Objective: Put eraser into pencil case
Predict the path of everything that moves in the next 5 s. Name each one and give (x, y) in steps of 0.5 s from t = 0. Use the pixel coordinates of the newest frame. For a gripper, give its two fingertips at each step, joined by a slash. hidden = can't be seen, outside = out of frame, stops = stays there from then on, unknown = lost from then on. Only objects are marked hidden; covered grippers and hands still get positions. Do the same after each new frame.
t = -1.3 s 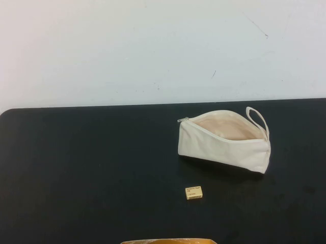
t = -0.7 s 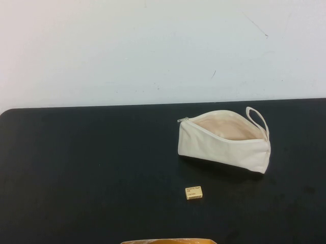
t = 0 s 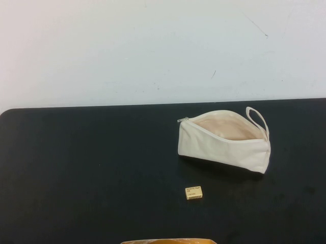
robot's left gripper: (7, 243)/(8, 243) (32, 240)/(32, 240) (24, 188)/(24, 188) (104, 172)/(104, 172) (178, 174)/(190, 180) (178, 186)/(204, 193) (184, 195)/(198, 199) (220, 114)/(235, 120) (211, 117)/(232, 128) (198, 71)/(198, 72) (159, 107)/(159, 107)

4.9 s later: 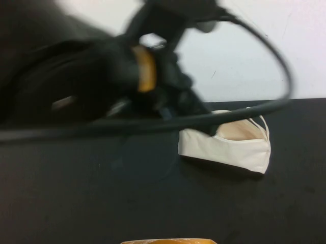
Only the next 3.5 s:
robot's left gripper: (178, 97)/(178, 97) (98, 154)/(98, 154) (47, 183)/(47, 183) outside outside stops

